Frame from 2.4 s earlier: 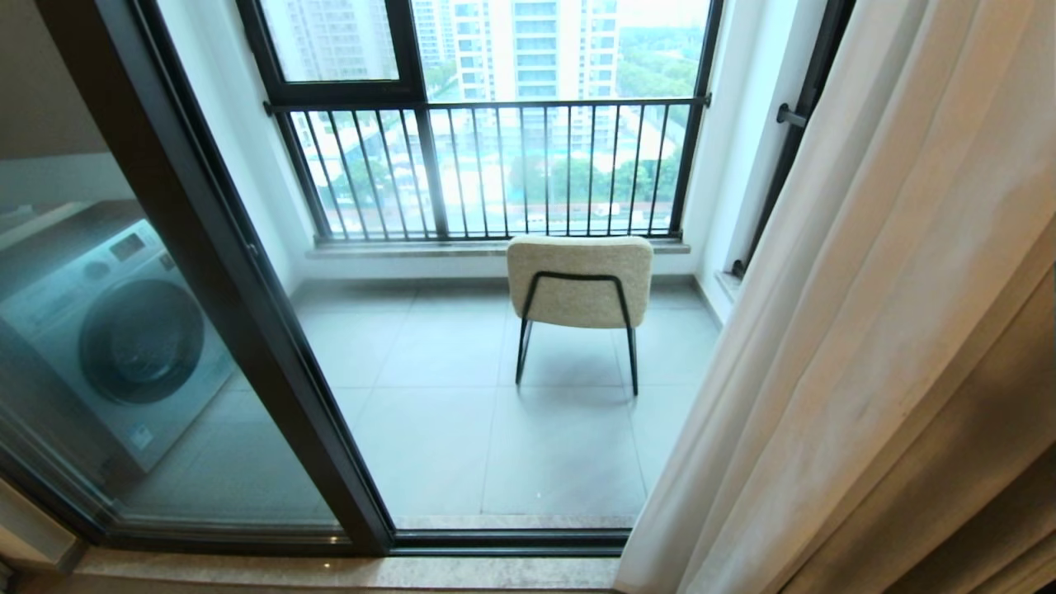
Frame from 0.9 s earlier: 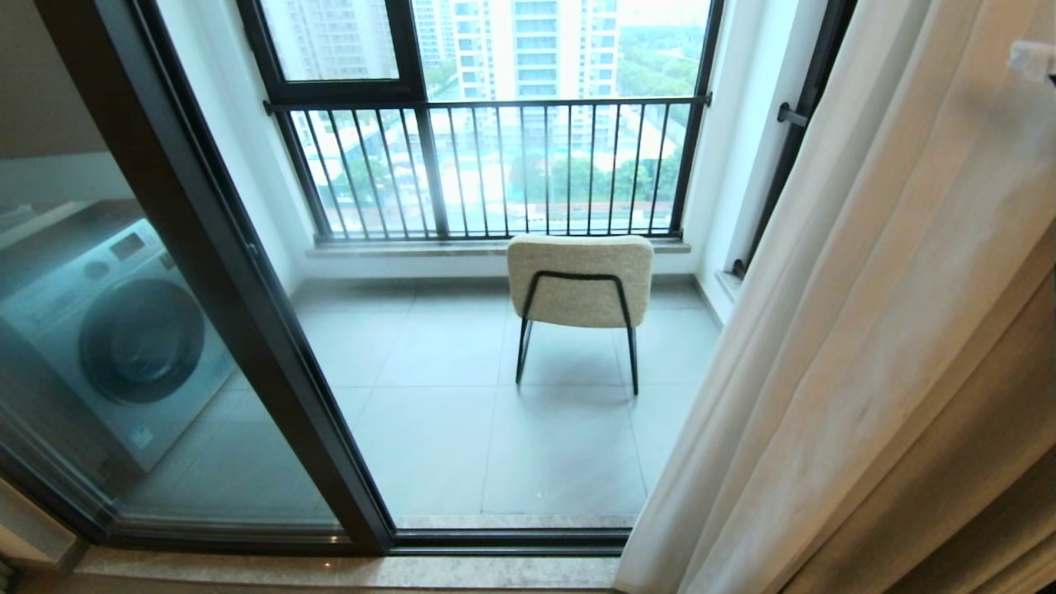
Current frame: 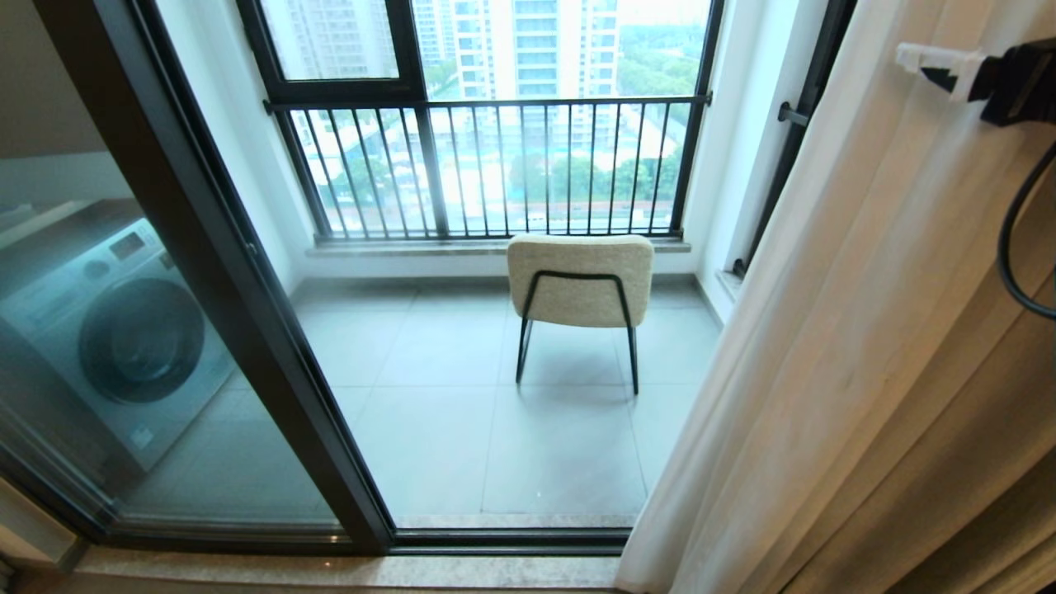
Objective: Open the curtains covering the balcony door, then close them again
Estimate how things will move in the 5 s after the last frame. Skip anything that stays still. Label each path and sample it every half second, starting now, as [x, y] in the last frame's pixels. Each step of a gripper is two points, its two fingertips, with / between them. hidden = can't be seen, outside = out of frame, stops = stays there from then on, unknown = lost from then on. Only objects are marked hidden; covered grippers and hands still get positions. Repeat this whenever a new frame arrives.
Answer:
white sheer curtain: [842, 300] [834, 299] [827, 297] [831, 297] [834, 297] [841, 298] [882, 323] [893, 331] [899, 336] stops
white sheer curtain: hidden hidden hidden hidden hidden hidden [12, 571] [20, 564] [29, 556] [37, 547] [47, 535]
robot's right gripper: [903, 51]/[994, 35] [921, 34]/[948, 29] [950, 18]/[953, 18] [962, 3]/[966, 3] outside outside outside outside outside outside outside

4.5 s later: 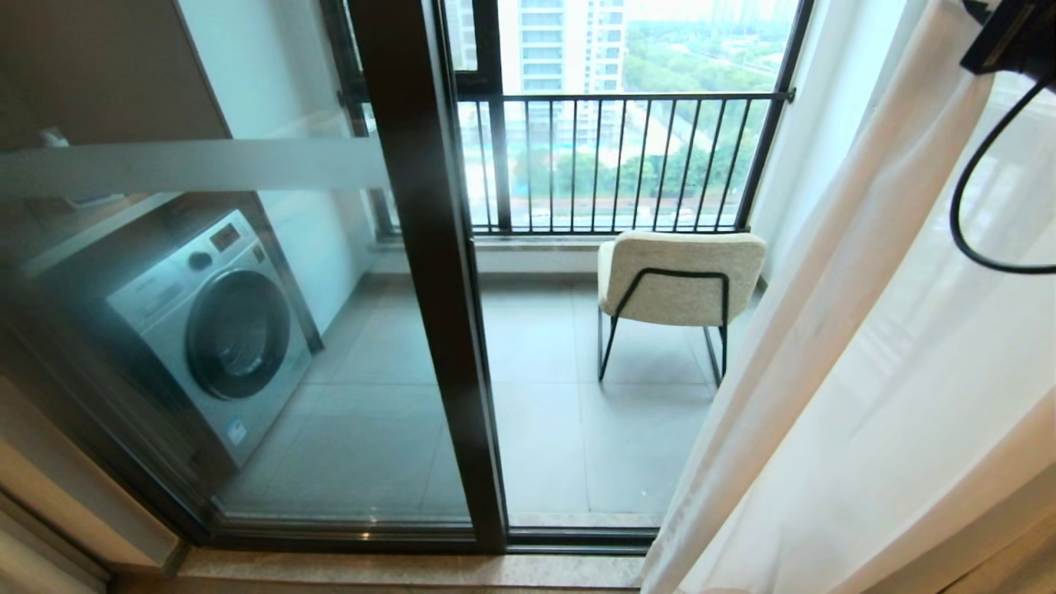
white sheer curtain: [899, 345] [901, 341] [903, 337] [902, 333] [901, 332] [898, 331] [886, 329] [874, 315] [861, 289] [824, 285] [786, 282]
white sheer curtain: [36, 548] [46, 536] [56, 525] [67, 511] [75, 497] [82, 476] stops
robot's right gripper: outside outside outside outside outside outside outside outside outside outside [486, 14]/[489, 13]

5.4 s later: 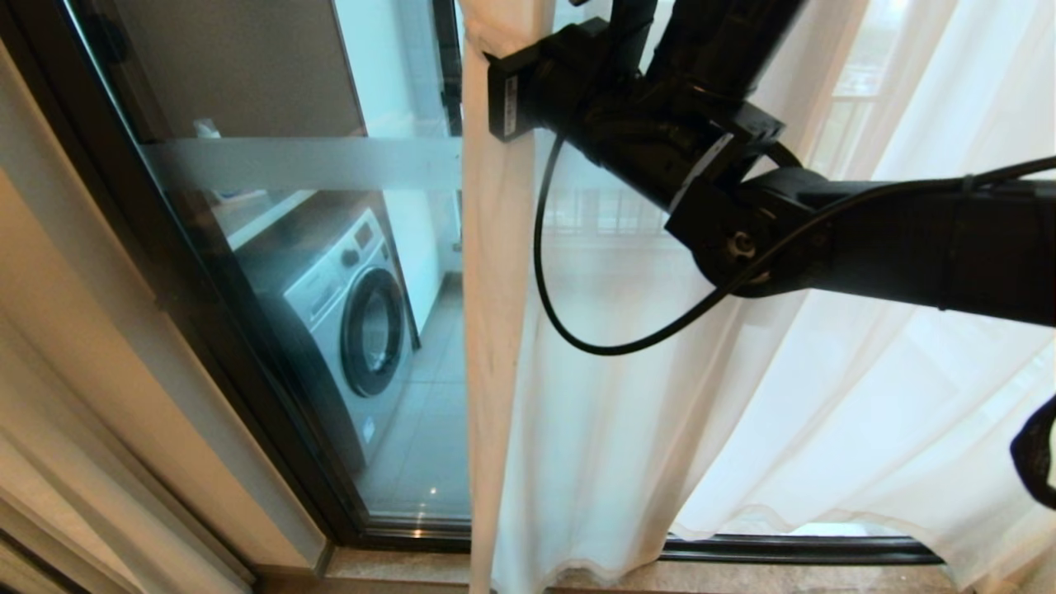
white sheer curtain: [756, 279] [771, 283] [797, 289] [828, 292] [843, 290] [845, 292] [841, 293] [835, 292] [829, 292] [821, 290] [820, 290]
robot's right gripper: [462, 57]/[465, 56] [515, 52]/[518, 51] [605, 36]/[608, 35] [678, 24]/[681, 24] [690, 19]/[699, 16] [675, 31]/[736, 16] [701, 86]/[788, 59] [791, 234]/[894, 185] [911, 401]/[975, 356] [1017, 505]/[1020, 503] outside

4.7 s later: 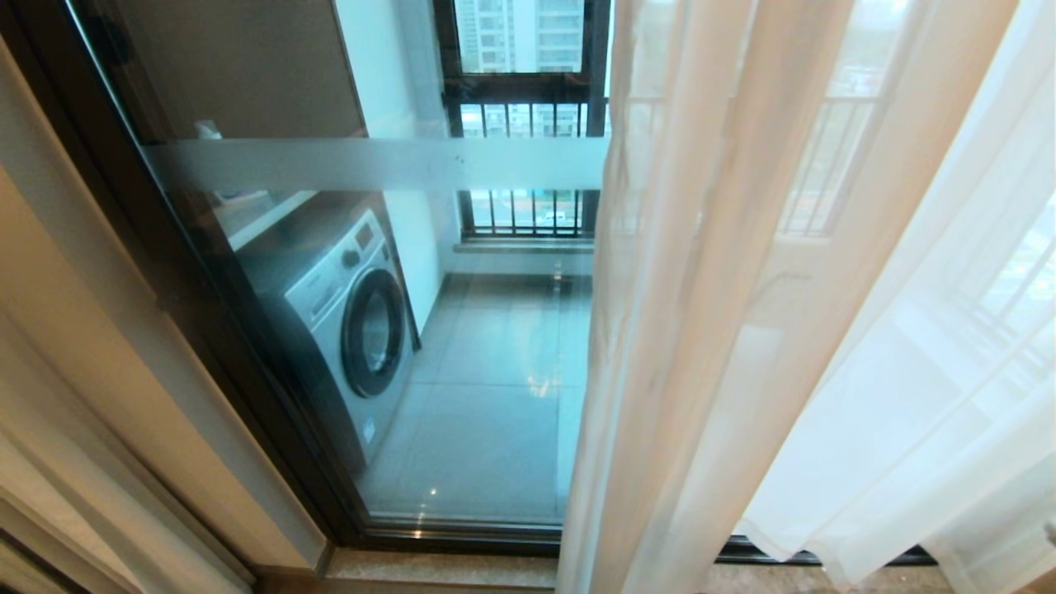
white sheer curtain: [817, 289] [823, 290] [827, 290] [827, 290] [827, 290] [827, 290] [827, 290] [828, 291] [838, 297] [873, 321] [907, 348]
white sheer curtain: [84, 470] [84, 470] [84, 470] [84, 470] [84, 470] [84, 470] [84, 470] [85, 469] [89, 460] [100, 433] [111, 400]
robot's right gripper: [1054, 528]/outside outside outside outside stops

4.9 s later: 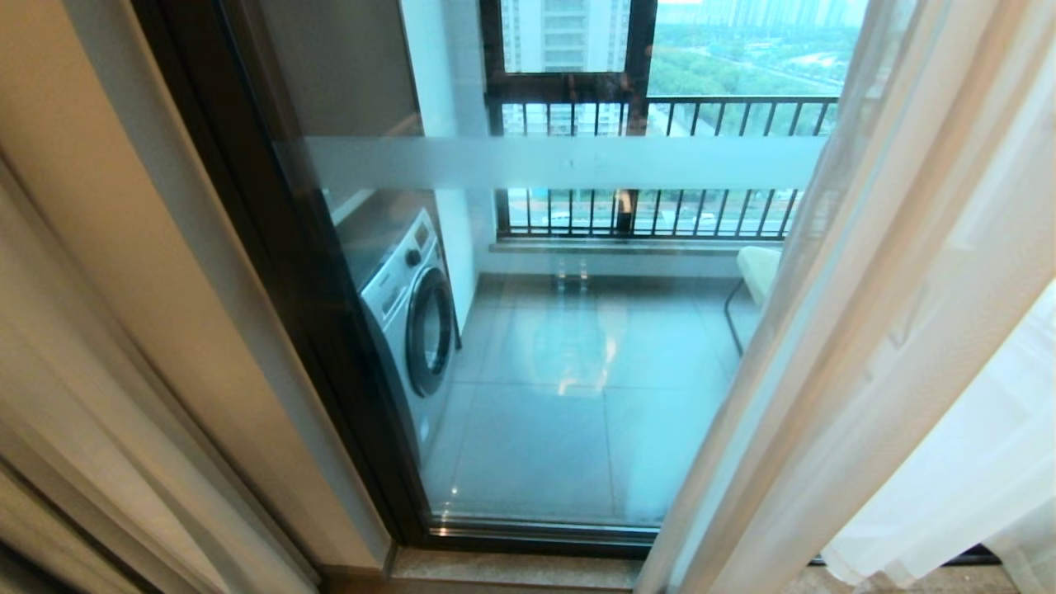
white sheer curtain: [899, 338] [929, 375] [942, 399] stops
white sheer curtain: [107, 412] [120, 365] [127, 345] stops

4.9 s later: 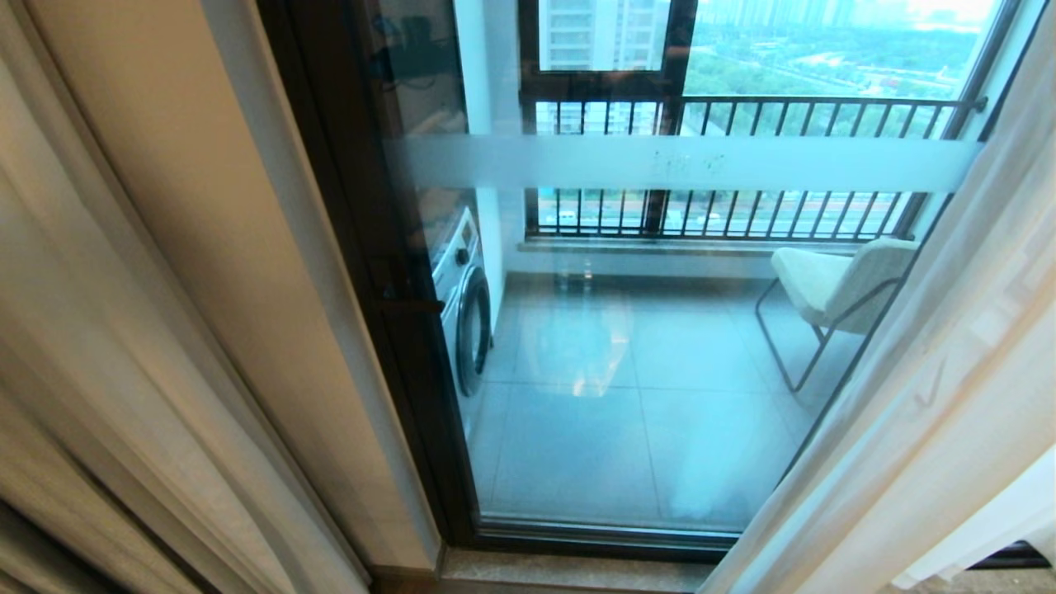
robot's left gripper: outside outside outside outside outside outside outside/[7, 177] outside/[15, 182] outside outside outside

